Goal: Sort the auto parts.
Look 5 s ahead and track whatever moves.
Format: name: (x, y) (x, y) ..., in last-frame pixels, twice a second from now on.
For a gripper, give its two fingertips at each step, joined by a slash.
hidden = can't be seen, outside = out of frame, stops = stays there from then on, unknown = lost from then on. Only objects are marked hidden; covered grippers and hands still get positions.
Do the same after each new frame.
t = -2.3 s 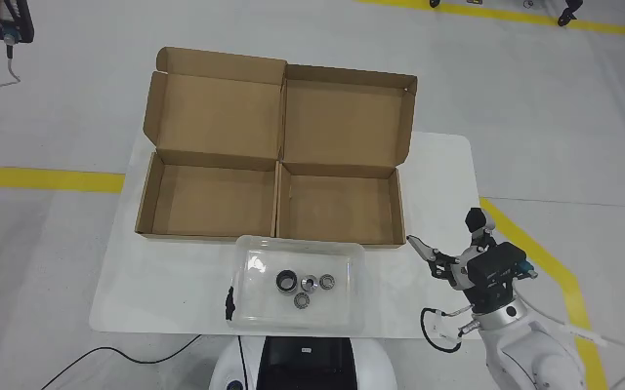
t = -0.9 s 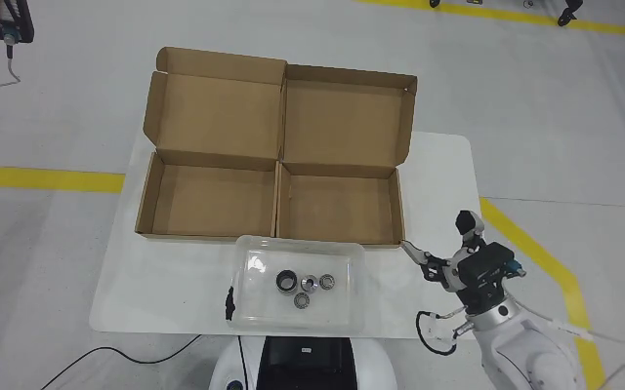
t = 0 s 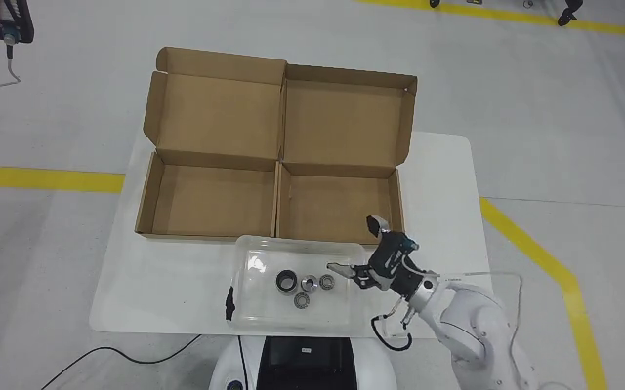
large dark metal sleeve: (286, 282) (286, 282) (286, 282) (286, 282) (286, 282) (286, 282) (286, 282) (283, 277) (270, 252) (258, 222) (275, 200)
robot's right gripper: (327, 272)/(367, 217) (300, 307)/(323, 242) (300, 307)/(323, 241) (289, 313)/(305, 245) (281, 311)/(292, 258) (280, 311)/(289, 261) (278, 307)/(286, 264) (276, 292)/(280, 273) (263, 278)/(265, 257) (249, 239)/(252, 212) (258, 225)/(264, 195)

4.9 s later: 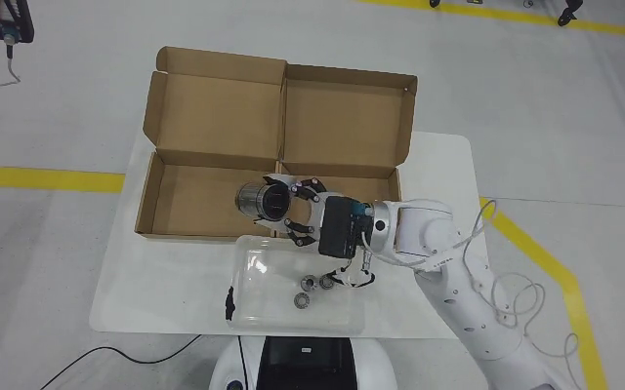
large dark metal sleeve: (263, 201) (326, 198) (379, 199) (380, 207) (347, 191) (326, 166) (323, 180) hidden hidden hidden hidden
robot's right gripper: (255, 223)/(261, 193) (299, 216)/(307, 185) (386, 223)/(399, 193) (378, 229)/(390, 198) (332, 206)/(343, 181) (314, 175)/(326, 157) (312, 186)/(324, 170) (307, 190)/(316, 177) (303, 202)/(311, 188) (299, 212)/(313, 188) (288, 220)/(309, 168)

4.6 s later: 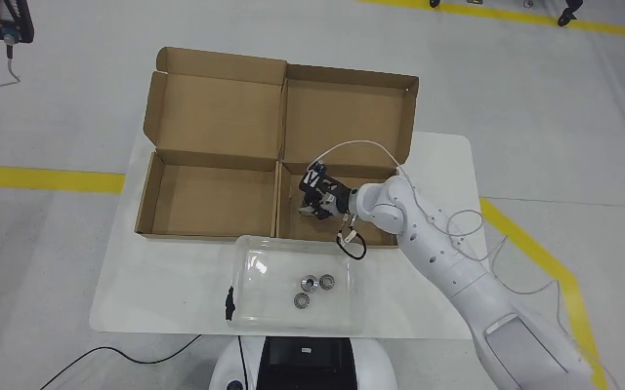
silver metal cylinder: (310, 284) (310, 284) (310, 284) (310, 284) (310, 284) hidden hidden hidden (282, 257) (262, 239) (271, 217)
robot's right gripper: (298, 215)/(315, 185) (286, 226)/(305, 169) (297, 262)/(310, 199) (301, 306)/(308, 242) (306, 321)/(309, 264) (306, 314)/(312, 265) (303, 299)/(307, 273) (298, 288)/(299, 279) (280, 276)/(281, 265) (256, 253)/(256, 240) (253, 229)/(254, 214)

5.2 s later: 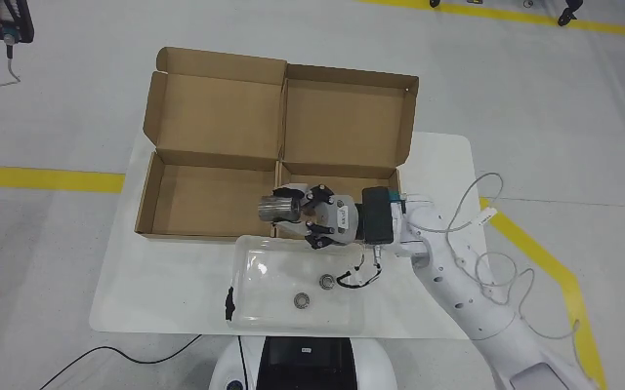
silver metal cylinder: (279, 209) (319, 197) (364, 203) (356, 197) (347, 192) (342, 191) (344, 198) (338, 201) (335, 204) hidden hidden
robot's right gripper: (274, 224)/(274, 208) (315, 211)/(316, 196) (358, 217)/(360, 201) (324, 200)/(329, 187) (323, 183)/(330, 175) (334, 195)/(340, 190) (333, 198)/(339, 193) (327, 208)/(333, 202) (319, 212)/(334, 197) (314, 210)/(330, 190) (300, 221)/(316, 191)

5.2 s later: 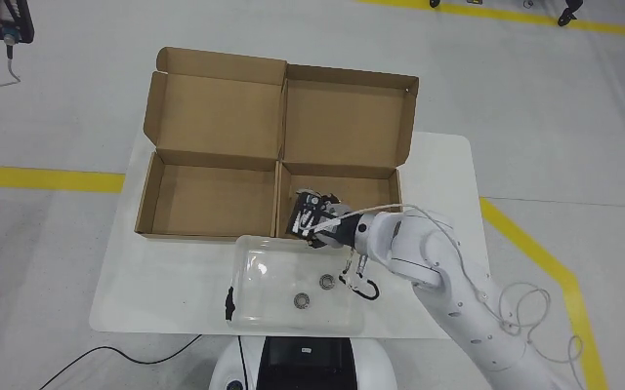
small roller bearing: (327, 282) hidden hidden hidden hidden hidden hidden (303, 263) hidden hidden hidden
robot's right gripper: (286, 234)/(300, 197) (295, 288)/(302, 247) (310, 307)/(319, 271) (315, 307)/(324, 276) (318, 306)/(329, 275) (322, 292)/(324, 287) (308, 279)/(309, 275) (298, 269)/(300, 264) (286, 282)/(286, 280) (278, 305)/(283, 265) (284, 315)/(284, 279)

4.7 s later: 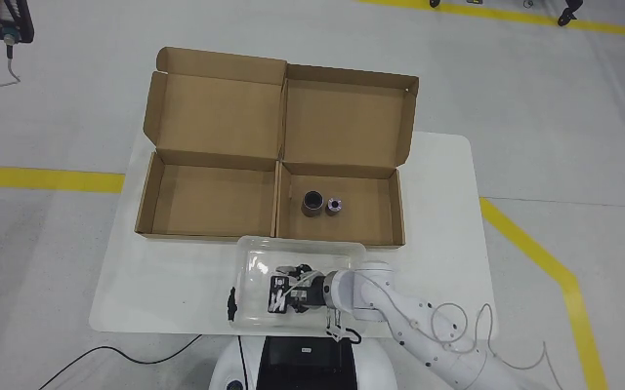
small roller bearing: hidden hidden hidden (281, 285) hidden hidden hidden hidden (264, 220) (284, 188) (327, 188)
robot's right gripper: (278, 308)/(281, 271) (284, 316)/(282, 279) (279, 322)/(274, 281) (277, 296)/(279, 255) (277, 310)/(277, 265) (276, 299)/(275, 274) (272, 282)/(272, 277) (262, 273)/(263, 267) (261, 230)/(262, 222) (278, 194)/(280, 186) (326, 199)/(329, 190)

